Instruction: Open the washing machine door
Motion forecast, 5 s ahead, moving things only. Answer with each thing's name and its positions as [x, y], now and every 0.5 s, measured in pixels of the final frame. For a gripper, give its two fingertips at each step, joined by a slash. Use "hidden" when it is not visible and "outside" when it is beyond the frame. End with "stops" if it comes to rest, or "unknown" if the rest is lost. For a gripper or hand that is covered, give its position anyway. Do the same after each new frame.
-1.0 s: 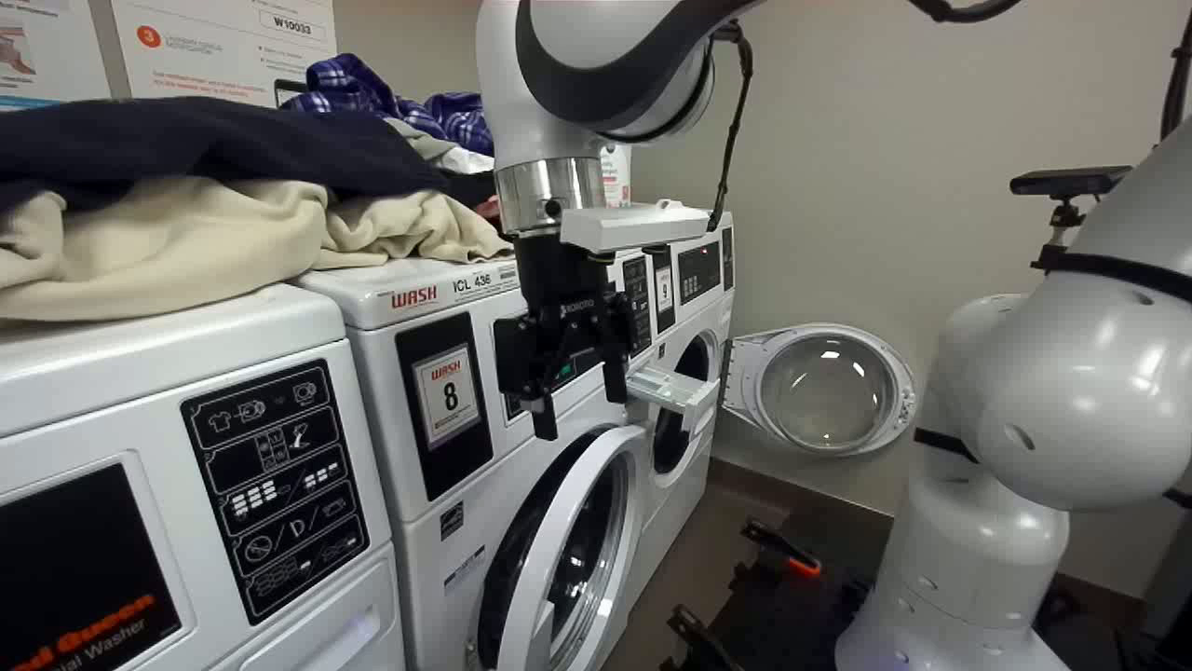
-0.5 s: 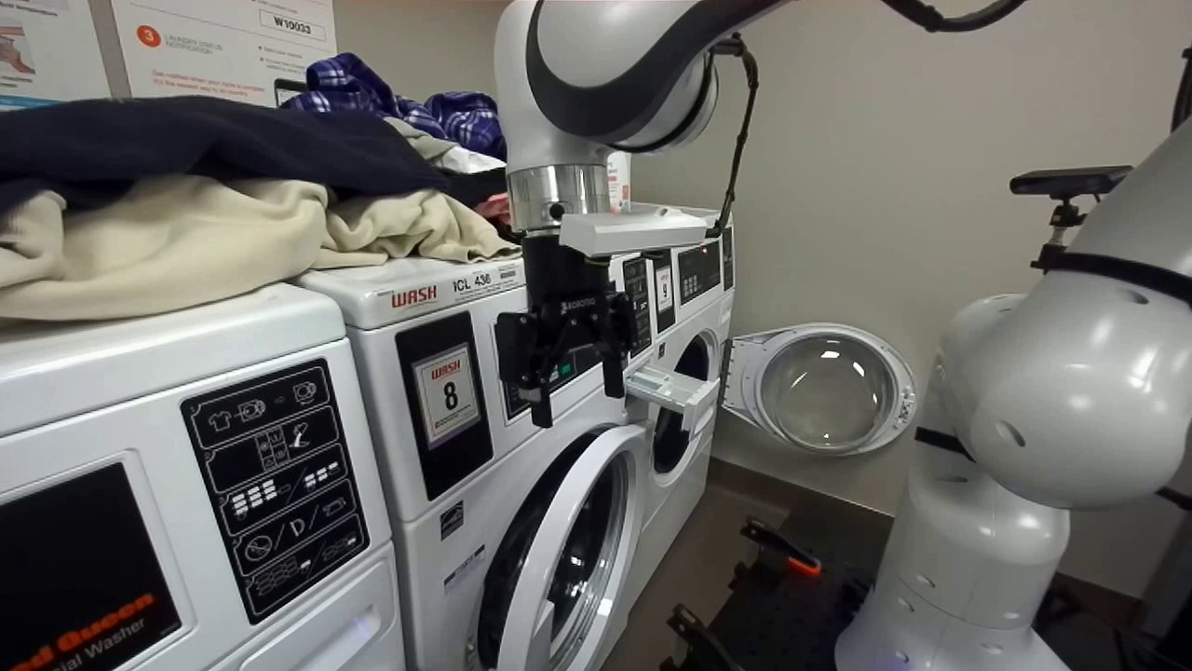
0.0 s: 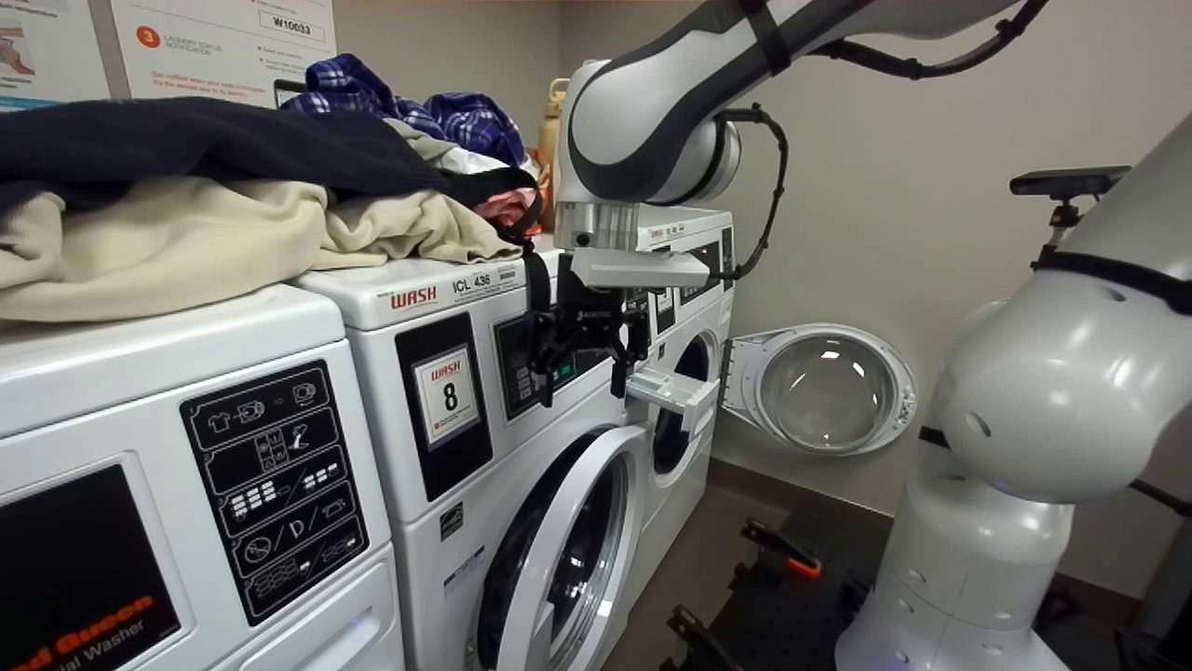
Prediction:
round white washing machine door: [574, 557] [574, 557] [574, 557] [574, 557] [574, 557] [574, 557] [574, 557] [574, 557] [578, 561] [585, 565] [595, 570]
gripper: [613, 394]/[548, 402] [620, 414]/[557, 417] [615, 425]/[555, 421] [614, 452]/[555, 446] [609, 470]/[551, 460] [610, 477]/[552, 466] [616, 495]/[559, 484] [612, 503]/[559, 489] [609, 522]/[557, 508] [611, 526]/[558, 512] [632, 529]/[578, 518]

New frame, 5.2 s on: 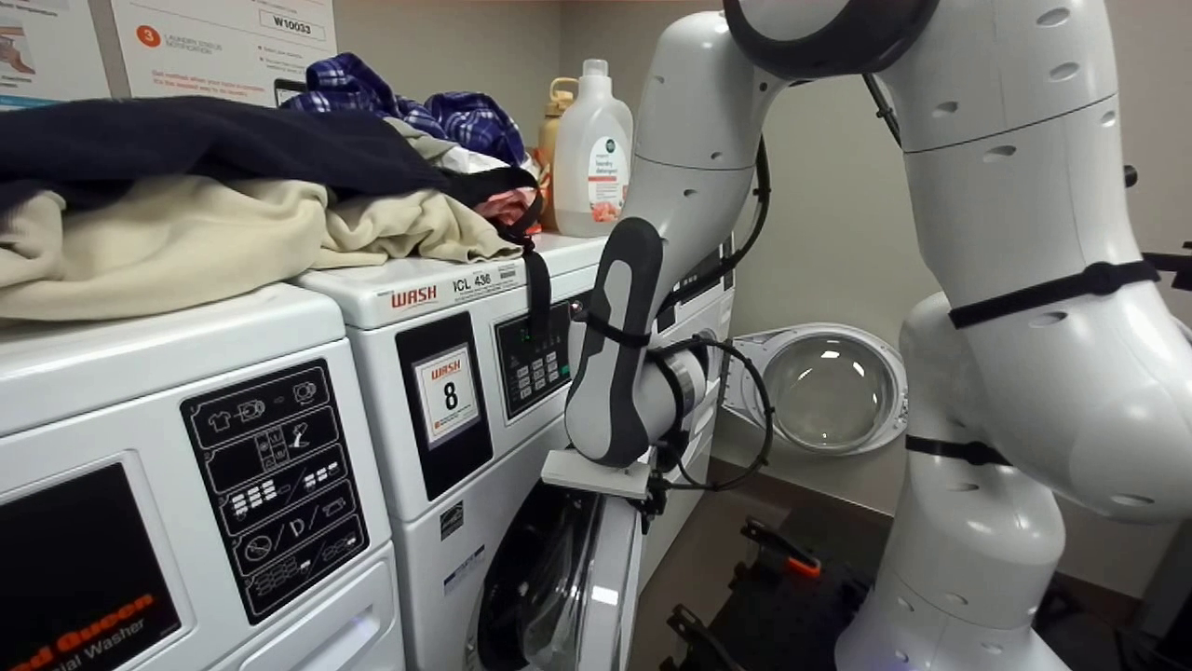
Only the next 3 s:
round white washing machine door: [600, 572] [619, 576] stops
gripper: [644, 526]/[590, 517] [672, 518]/[619, 511] [687, 510]/[633, 507] [675, 502]/[621, 497] [667, 494]/[608, 487] [644, 457]/[580, 447] [641, 407]/[571, 391]

